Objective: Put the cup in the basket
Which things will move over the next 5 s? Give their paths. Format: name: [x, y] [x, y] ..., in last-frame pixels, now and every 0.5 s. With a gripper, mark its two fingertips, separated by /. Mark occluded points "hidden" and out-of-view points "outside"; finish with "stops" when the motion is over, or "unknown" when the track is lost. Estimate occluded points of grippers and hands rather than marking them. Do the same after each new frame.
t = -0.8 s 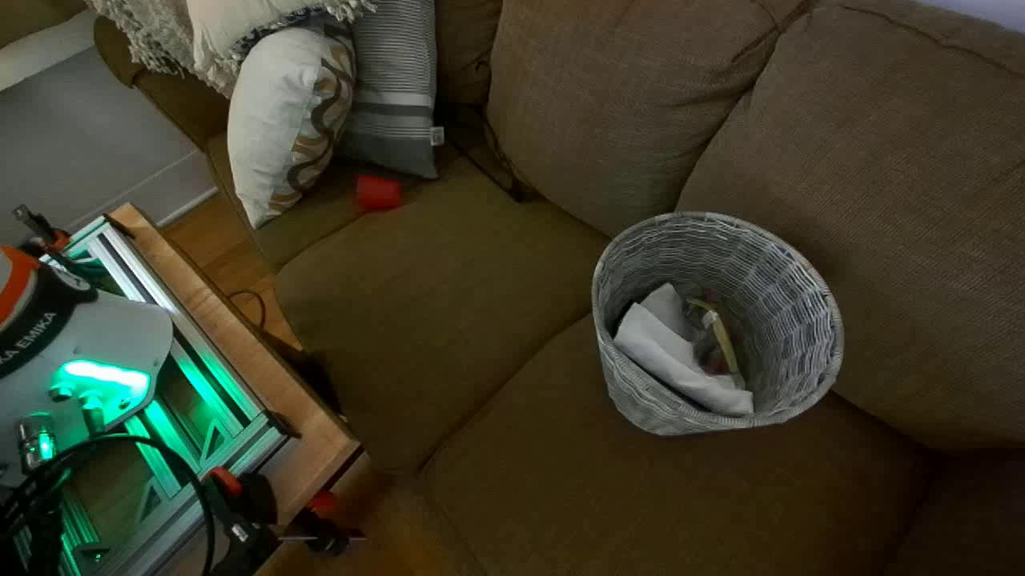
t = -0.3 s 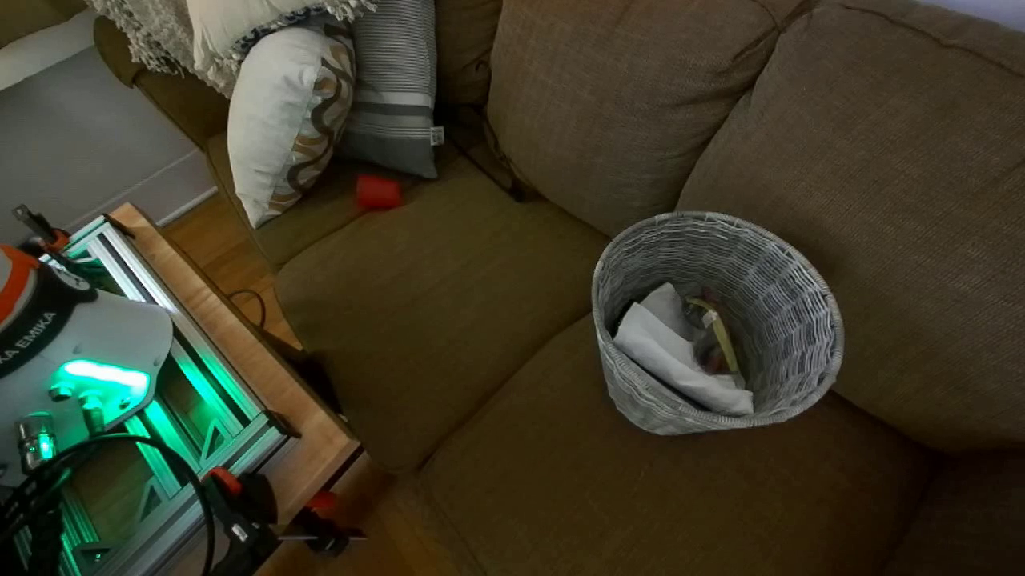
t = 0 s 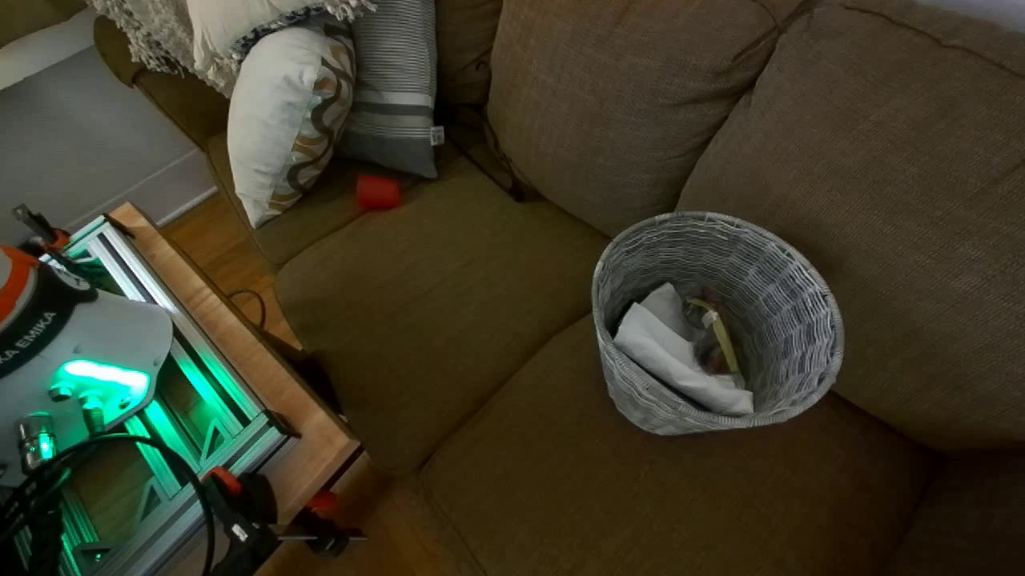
gripper: outside [229, 25]/[179, 18] [284, 145]/[246, 130] [295, 132]/[258, 123] [321, 137]/[283, 134] [336, 201]/[300, 197] [344, 207]/[314, 203] [349, 192]/[326, 195] [361, 177]/[336, 179] [365, 171]/[340, 174] [372, 184]/[350, 186]

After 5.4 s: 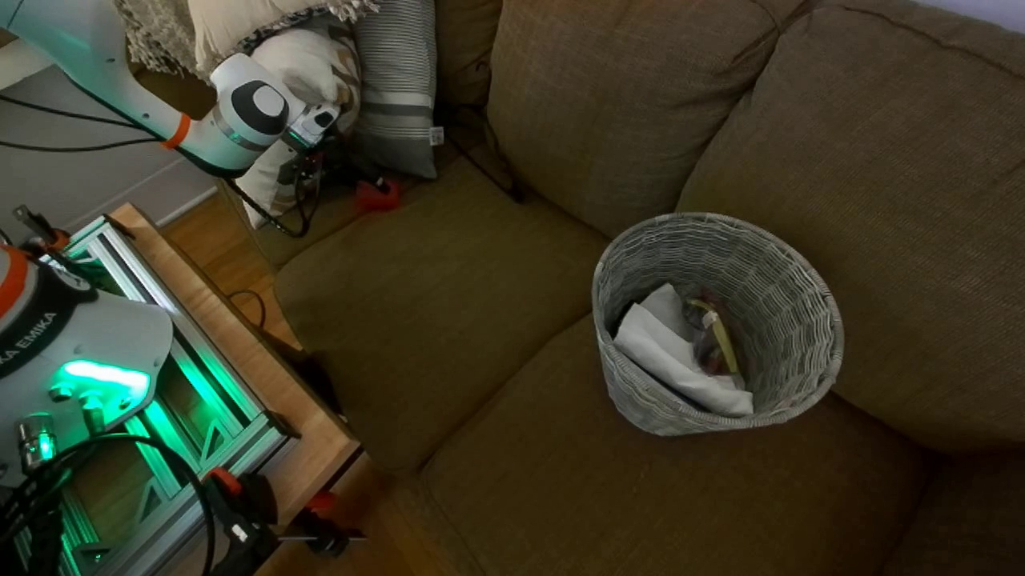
red cup: [378, 194] [391, 200] [402, 203] [413, 250] [418, 262] [481, 305] [525, 321] [537, 314] [575, 330] [681, 370] [774, 269]
gripper: [386, 189]/[368, 192] [401, 205]/[393, 208] [404, 205]/[403, 205] [411, 257]/[411, 257] [410, 264]/[410, 263] [472, 317]/[473, 316] [510, 332]/[512, 331] [494, 316]/[497, 314] [538, 342]/[542, 339] [648, 421]/[652, 417] [731, 284]/[734, 279]

